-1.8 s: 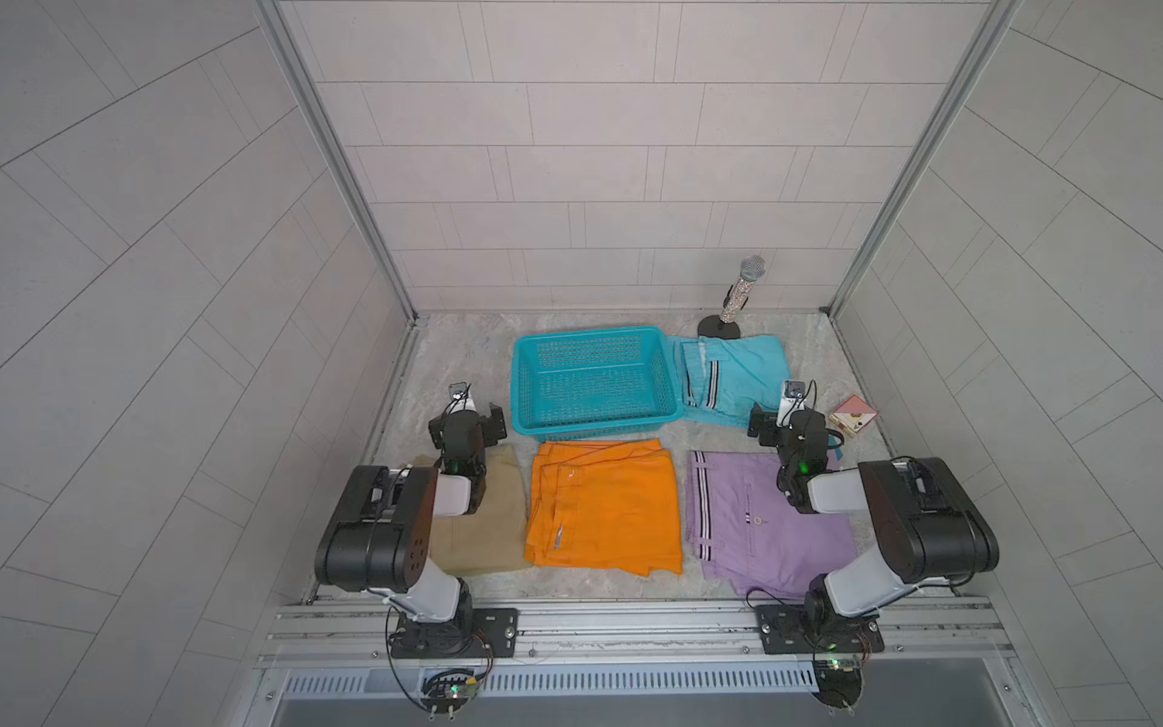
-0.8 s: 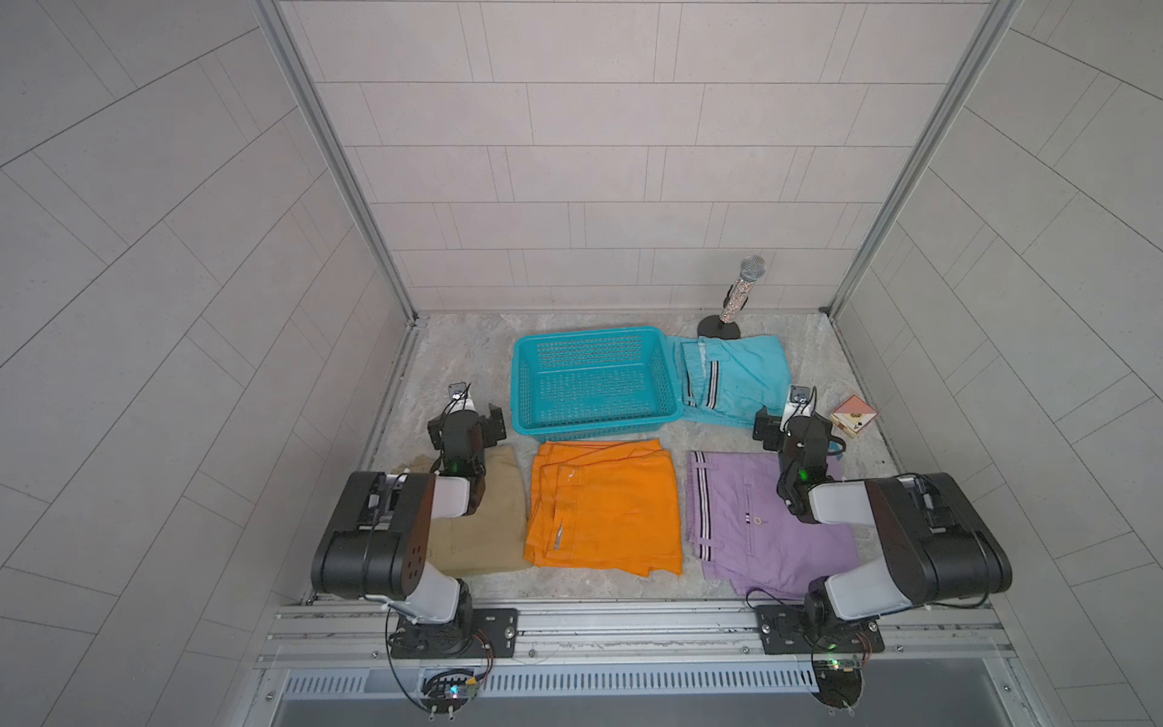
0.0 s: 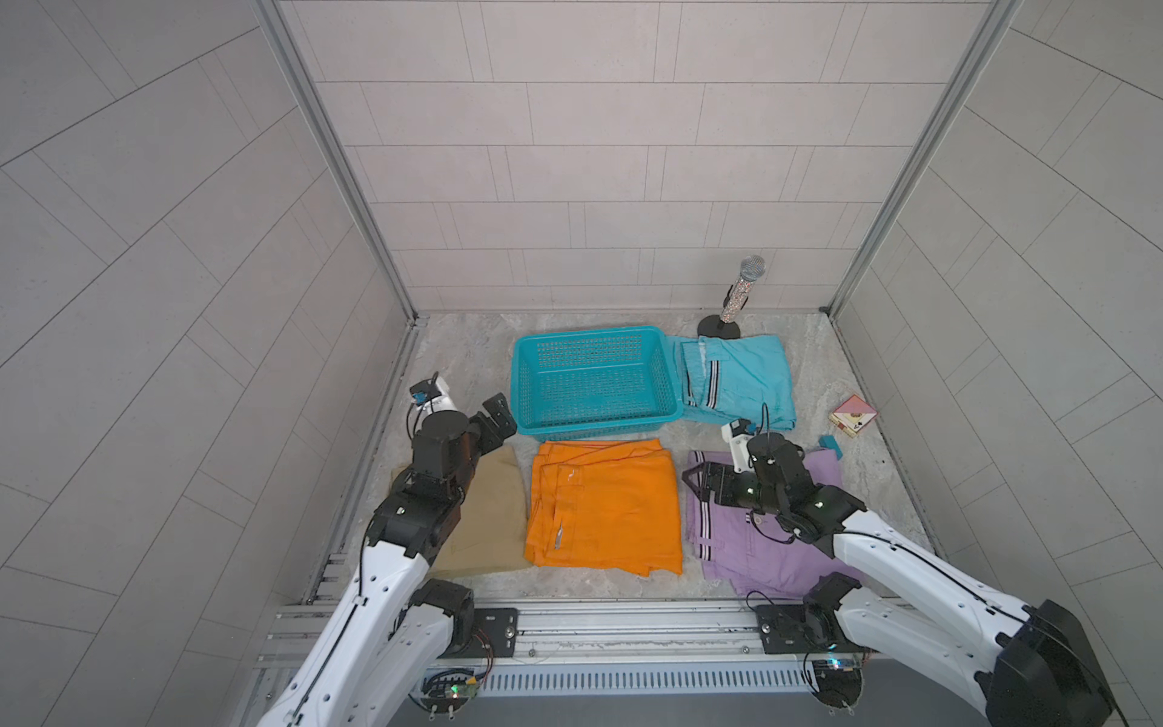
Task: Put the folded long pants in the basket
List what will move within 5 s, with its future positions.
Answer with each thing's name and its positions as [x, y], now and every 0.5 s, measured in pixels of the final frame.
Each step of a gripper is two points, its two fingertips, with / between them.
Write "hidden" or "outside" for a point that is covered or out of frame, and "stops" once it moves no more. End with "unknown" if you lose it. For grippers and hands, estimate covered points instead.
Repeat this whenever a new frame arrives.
orange folded pants: [605, 507] [605, 507] [605, 507] [609, 507] [632, 503] [630, 503] [625, 494] [617, 437] [600, 383] [593, 373] [598, 384]
left gripper: [442, 393]/[502, 394] [497, 432]/[528, 450] [528, 452]/[545, 478] [538, 456]/[556, 481] [562, 460]/[581, 483] [570, 473]/[582, 485] [570, 474]/[574, 479] [563, 419]/[565, 423] [549, 366]/[551, 372] [546, 359]/[548, 364] [545, 352]/[556, 372]
right gripper: [683, 474]/[705, 496] [663, 489]/[679, 506] [654, 495]/[663, 507] [658, 494]/[662, 500] [681, 494]/[685, 500] [678, 493]/[682, 499] [676, 482]/[678, 487] [670, 422]/[672, 428] [646, 366]/[649, 371] [635, 357]/[637, 362] [641, 357]/[641, 377]

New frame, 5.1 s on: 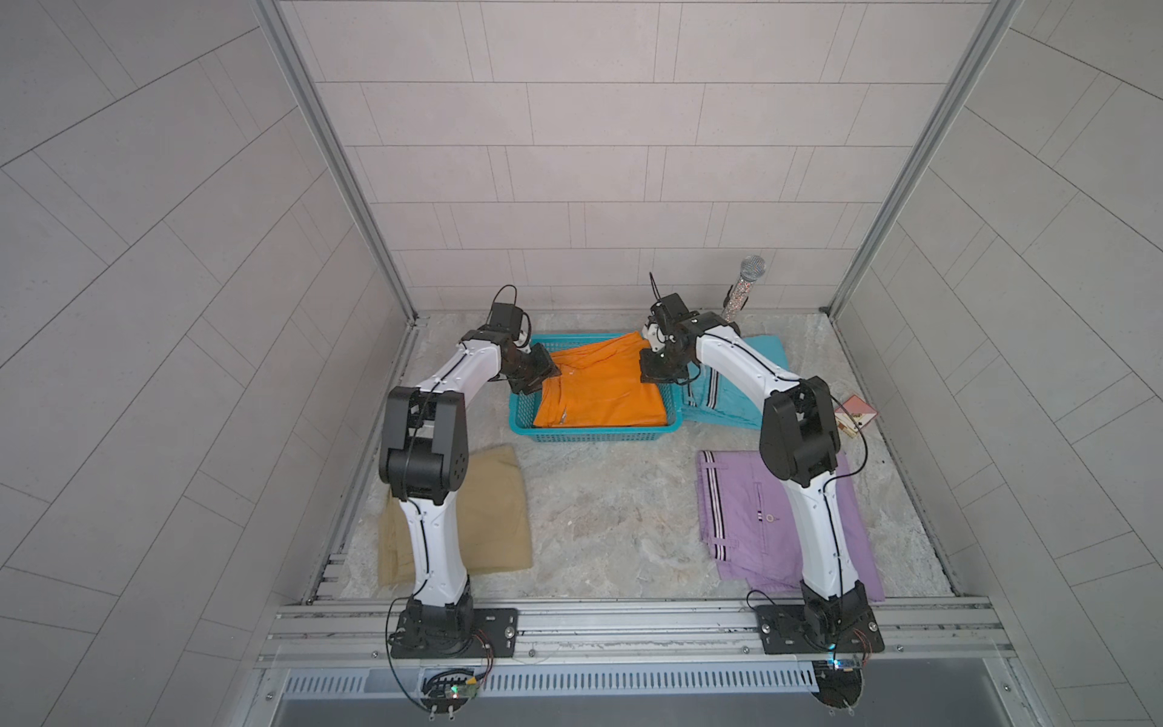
khaki folded pants: [456, 516] [456, 516] [456, 516] [456, 516] [456, 516] [456, 516] [543, 516] [614, 507] stops
left gripper: [543, 347]/[558, 373] [551, 307]/[563, 336] [563, 353]/[571, 378] [540, 321]/[553, 349] [497, 374]/[517, 402] [454, 427]/[482, 456] [469, 427]/[494, 451] [531, 463]/[551, 487] [546, 475]/[556, 491] [551, 470]/[564, 485] [560, 477]/[566, 486]
right gripper: [643, 354]/[642, 380] [636, 322]/[632, 347] [623, 356]/[625, 380] [605, 348]/[599, 373] [553, 428]/[552, 446] [500, 507]/[505, 520] [596, 507]/[600, 513] [665, 511]/[667, 516] stops

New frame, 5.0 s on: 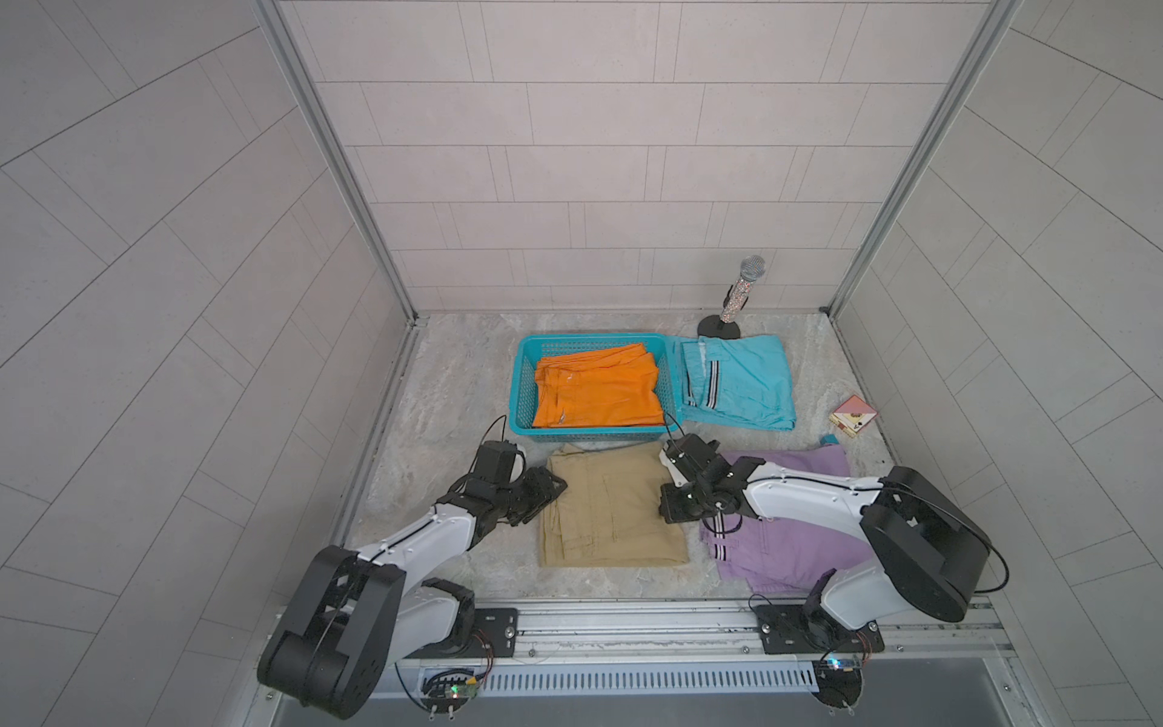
khaki folded pants: [611, 507] [608, 478] [613, 405] [602, 377] [600, 384] stops
left gripper: [561, 480]/[565, 487] [556, 447]/[558, 453] [559, 377]/[561, 383] [557, 346]/[560, 352] [558, 356]/[561, 363] [545, 336]/[557, 357] [552, 360]/[562, 385] [556, 347]/[566, 375] [565, 325]/[574, 352] [569, 323]/[579, 350] [614, 371]/[622, 406]
right gripper: [660, 509]/[663, 514] [661, 483]/[665, 488] [667, 405]/[670, 410] [648, 375]/[650, 380] [642, 382]/[644, 389] [646, 355]/[646, 380] [636, 376]/[636, 403] [629, 368]/[629, 396] [620, 353]/[621, 377] [622, 348]/[624, 374] [671, 349]/[682, 379]

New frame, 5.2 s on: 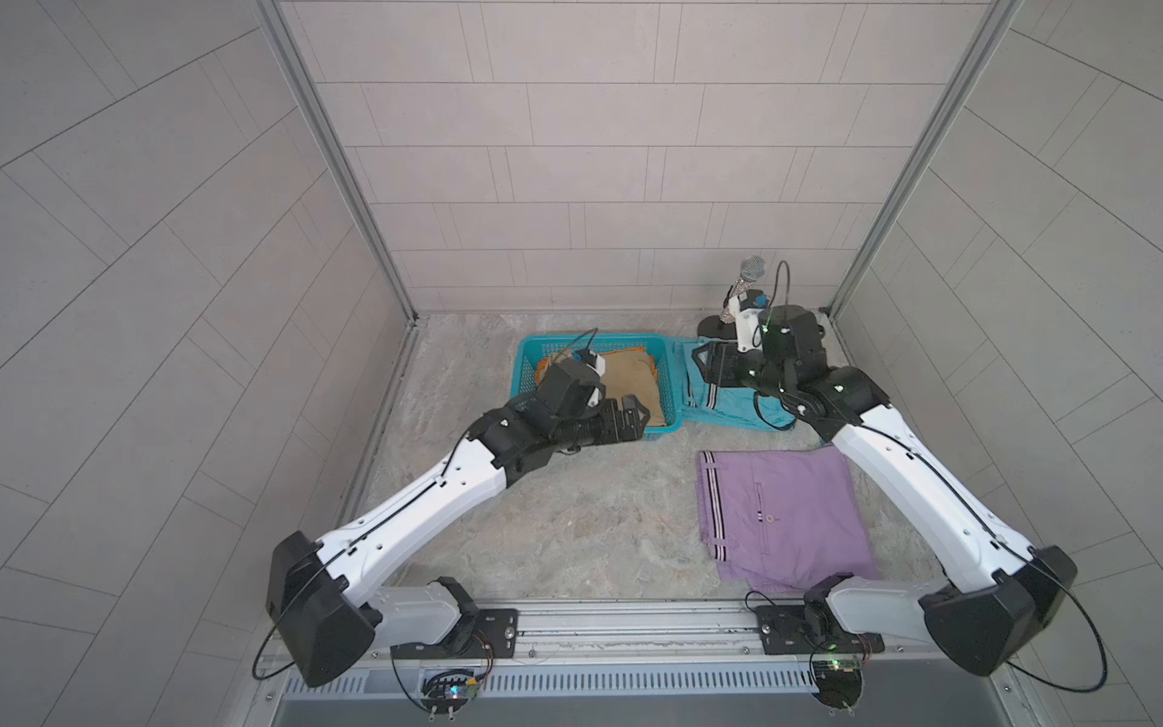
purple folded pants: [783, 522] [783, 522] [783, 522] [776, 522] [756, 525] [686, 533] [650, 522] [652, 521] [651, 521] [645, 516] [626, 446]
left gripper: [636, 396]/[643, 434] [645, 478]/[651, 513] [701, 467]/[705, 498] [695, 484]/[698, 502] [676, 502]/[677, 509] [608, 515]/[609, 523] [578, 498]/[581, 510] [600, 476]/[606, 497] [612, 483]/[615, 489] [600, 485]/[602, 490] [586, 412]/[587, 418]
right gripper: [694, 351]/[709, 382] [756, 407]/[761, 438] [763, 411]/[767, 442] [763, 411]/[767, 442] [762, 415]/[766, 445] [748, 444]/[755, 467] [705, 484]/[724, 500] [690, 492]/[702, 503] [686, 493]/[689, 499] [679, 482]/[681, 488] [671, 418]/[672, 424]

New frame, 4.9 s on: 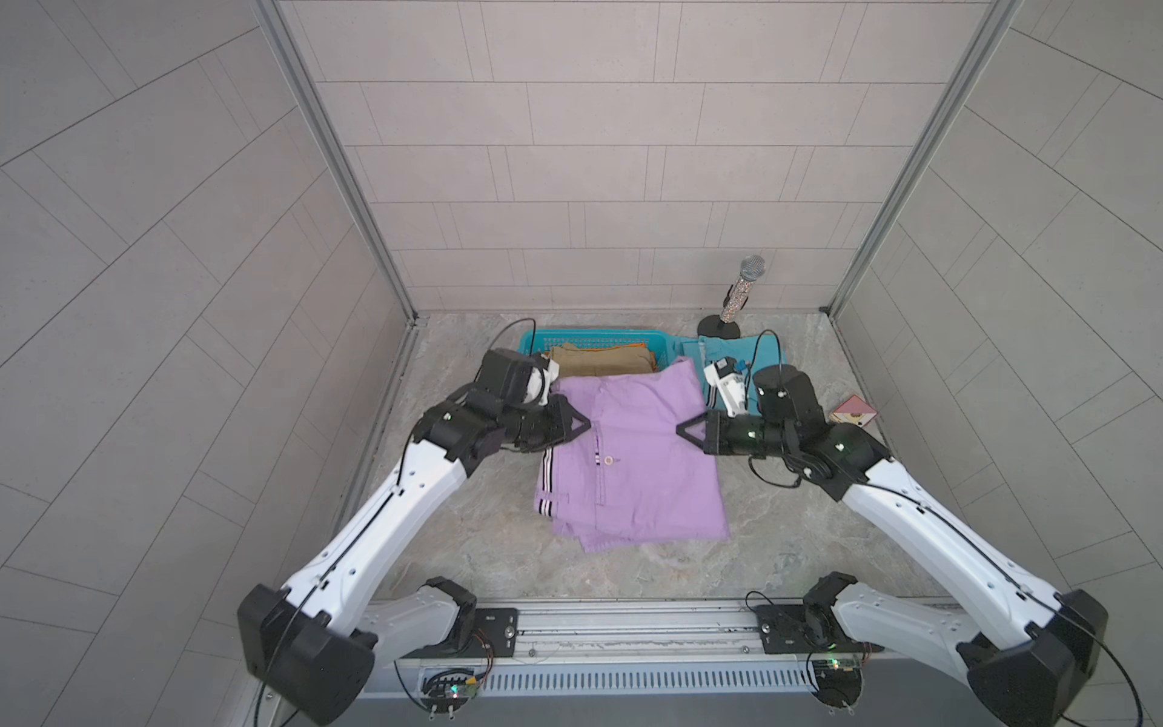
purple folded pants: [631, 456] [598, 383] [595, 378] stops
left gripper: [589, 422]/[591, 427] [565, 351]/[567, 356] [569, 347]/[572, 353] [564, 334]/[573, 357] [560, 342]/[569, 372] [560, 356]/[569, 387] [560, 337]/[569, 366] [573, 323]/[577, 348] [572, 328]/[589, 355] [560, 388]/[581, 411] [556, 416]/[578, 436]
right gripper: [676, 427]/[678, 433] [636, 362]/[638, 367] [632, 364]/[635, 370] [632, 365]/[633, 377] [634, 365]/[631, 389] [634, 379]/[630, 406] [633, 361]/[631, 388] [627, 339]/[627, 365] [703, 350]/[707, 378] [738, 402]/[751, 402] [733, 412]/[750, 397]

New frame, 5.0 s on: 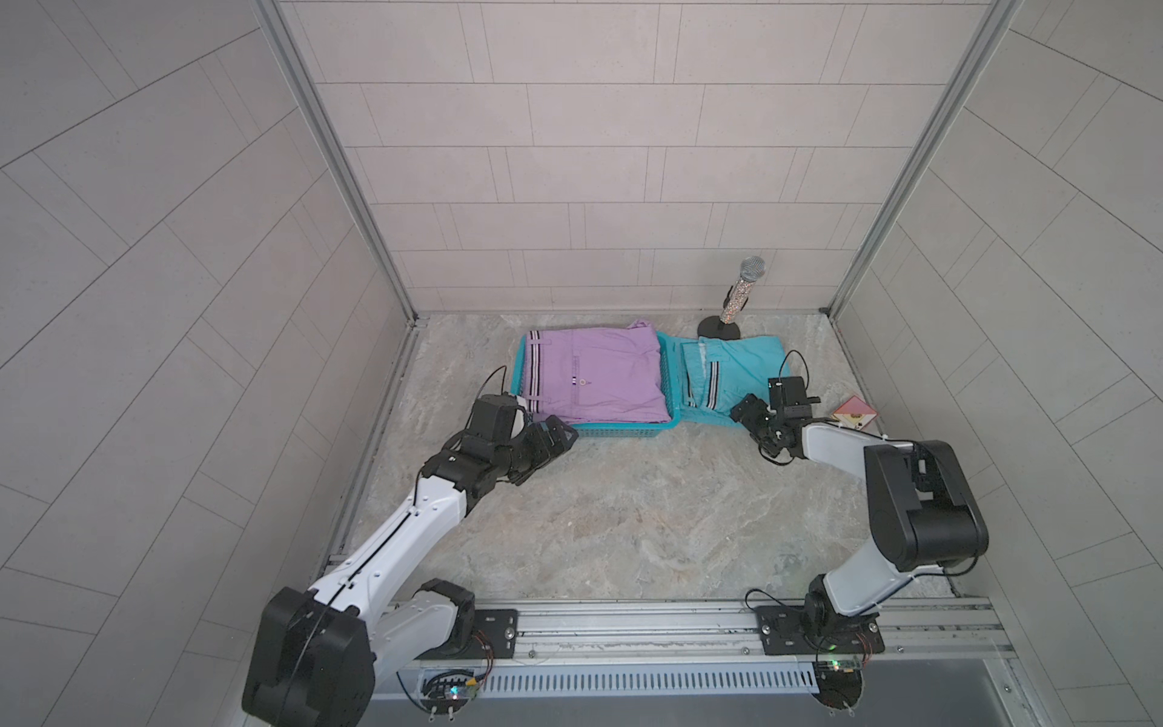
turquoise folded pants: [732, 382] [730, 378] [729, 429] [724, 475] [716, 489] [709, 504] [700, 510] [691, 512] [657, 520] [640, 522] [640, 499]
left gripper: [556, 416]/[578, 436] [558, 416]/[580, 436] [580, 431]/[602, 453] [593, 462]/[612, 486] [599, 479]/[619, 503] [617, 476]/[637, 499] [639, 475]/[659, 497] [636, 505]/[639, 512] [598, 513]/[601, 519] [580, 515]/[582, 521] [578, 489]/[580, 495]
right gripper: [732, 413]/[750, 396] [740, 411]/[743, 407] [752, 463]/[756, 458] [748, 519]/[752, 513] [739, 540]/[743, 535] [743, 557]/[747, 551] [733, 562]/[736, 555] [712, 547]/[733, 525] [699, 526]/[716, 503] [688, 511]/[695, 499] [690, 485]/[691, 480]

